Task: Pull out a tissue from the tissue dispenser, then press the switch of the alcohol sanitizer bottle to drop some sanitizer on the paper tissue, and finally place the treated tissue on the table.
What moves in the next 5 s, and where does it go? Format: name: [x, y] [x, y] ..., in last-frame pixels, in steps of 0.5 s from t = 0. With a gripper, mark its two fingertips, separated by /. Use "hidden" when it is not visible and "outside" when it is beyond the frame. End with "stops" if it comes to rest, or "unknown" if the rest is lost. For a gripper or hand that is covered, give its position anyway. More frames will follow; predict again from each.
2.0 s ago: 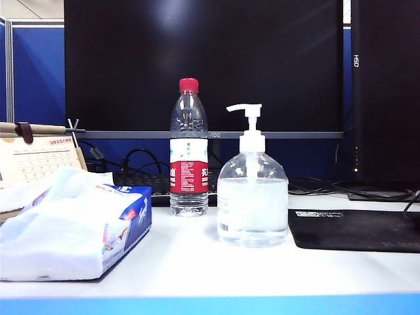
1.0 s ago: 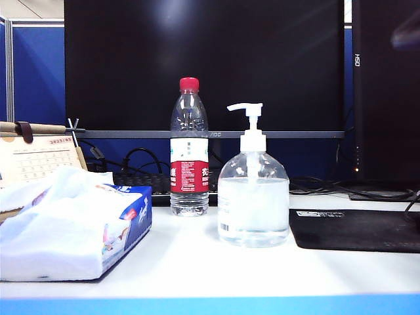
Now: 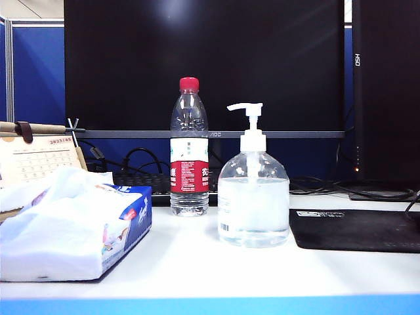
white paper tissue: [58, 186] [58, 186] [58, 186] [58, 187] [58, 188] [57, 186] [62, 190] [95, 144] [139, 44] [168, 95] [184, 128]
blue and white tissue pack: [75, 232] [75, 232] [75, 232] [75, 232] [75, 232] [75, 232] [82, 235] stops
robot's left gripper: outside outside outside outside outside/[14, 157] outside/[21, 154] [70, 219]/[96, 176] [111, 135]/[111, 134] outside [193, 73]/[193, 72] [204, 102]/[204, 101]
robot's right gripper: outside outside outside outside outside outside outside outside outside outside outside/[379, 12]

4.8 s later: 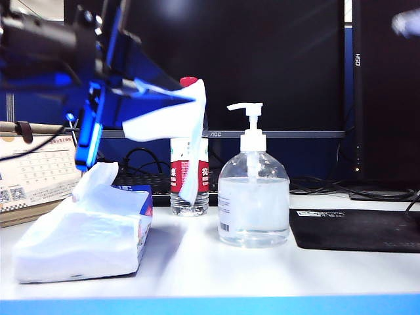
white paper tissue: [176, 128] [200, 128] [203, 136] [201, 138] [209, 131] [215, 125] [223, 129] [236, 152] [236, 151] [228, 137] [228, 138]
robot's left gripper: [195, 96]/[196, 95] [222, 87]/[223, 86] [215, 121]/[215, 120] [218, 104]/[218, 104] [225, 91]/[225, 91] [235, 96]/[235, 95] [244, 78]/[244, 77] [247, 115]/[247, 114] [238, 116]/[238, 115] [235, 101]/[236, 100] [237, 101]/[237, 100]
robot's right gripper: outside/[400, 27] outside/[344, 30] outside/[342, 37] [298, 32]/[299, 33] [273, 52]/[275, 53] [251, 58]/[253, 60] [243, 94]/[245, 96] [243, 66]/[245, 68] [246, 75]/[248, 76] [248, 90]/[250, 91] [250, 121]/[251, 122]

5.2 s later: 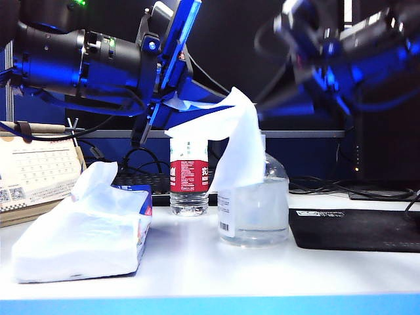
white paper tissue: [228, 138] [228, 138] [229, 138] [228, 139] [229, 142] [229, 142] [229, 142] [229, 142] [228, 140] [229, 135] [214, 97]
robot's left gripper: [237, 100]/[238, 100] [238, 100]/[238, 100] [238, 100]/[238, 100] [238, 100]/[238, 100] [238, 101]/[238, 100] [238, 101]/[238, 100] [238, 101]/[238, 100] [238, 101]/[238, 100] [238, 101]/[238, 100] [238, 91]/[238, 91] [231, 66]/[231, 65]
robot's right gripper: [249, 111]/[251, 112] [251, 80]/[252, 81] [248, 94]/[250, 96] [243, 125]/[244, 126] [247, 147]/[249, 148] [242, 78]/[244, 80] [247, 97]/[248, 98] [248, 103]/[250, 104] [250, 115]/[252, 116] [247, 63]/[249, 65] outside

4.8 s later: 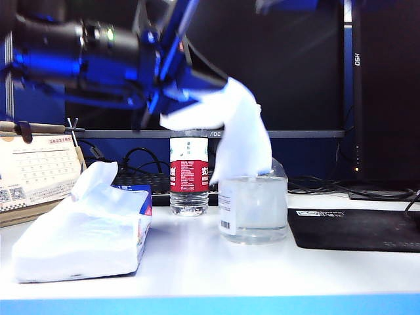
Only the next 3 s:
white paper tissue: [228, 127] [184, 34] hidden hidden hidden [67, 194] [67, 194]
robot's left gripper: [236, 86]/[237, 85] outside outside outside outside [1, 133]/[2, 132] [1, 133]/[2, 132]
robot's right gripper: outside outside outside outside outside outside [419, 143]/outside

